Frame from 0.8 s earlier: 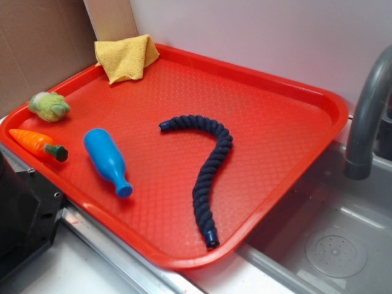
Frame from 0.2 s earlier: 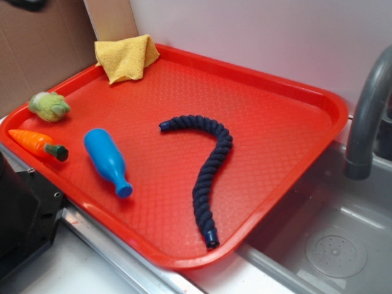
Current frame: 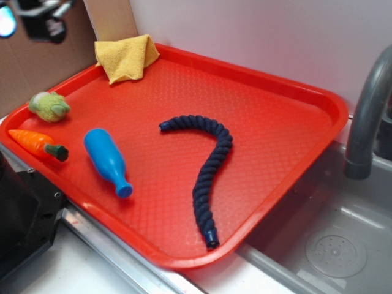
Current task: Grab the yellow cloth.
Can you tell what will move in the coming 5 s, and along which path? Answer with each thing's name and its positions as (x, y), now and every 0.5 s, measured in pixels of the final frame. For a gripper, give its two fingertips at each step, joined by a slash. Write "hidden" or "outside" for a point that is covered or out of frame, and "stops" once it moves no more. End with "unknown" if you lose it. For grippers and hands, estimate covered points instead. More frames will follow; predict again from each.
robot's right gripper: (16, 32)/(58, 35) (37, 53)/(82, 50) (38, 51)/(82, 48) (70, 57)/(112, 55) (103, 64)/(140, 65) (116, 62)/(150, 64) (110, 72)/(132, 72) (43, 74)/(54, 74) (66, 24)/(76, 24) (70, 20)/(93, 19) (72, 27)/(109, 25)

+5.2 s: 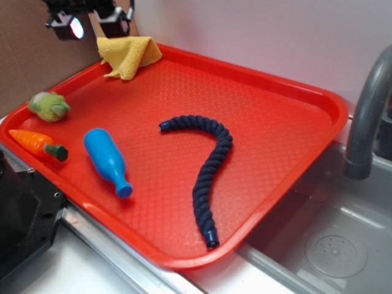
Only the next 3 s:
yellow cloth: (128, 56) (128, 56) (128, 55) (128, 54) (127, 53) (127, 49) (125, 12)
robot's right gripper: (88, 38)/(125, 36) (120, 53)/(152, 55) (136, 59)/(165, 61) (137, 59)/(157, 61) (129, 53)/(139, 55) (118, 47)/(128, 50) outside

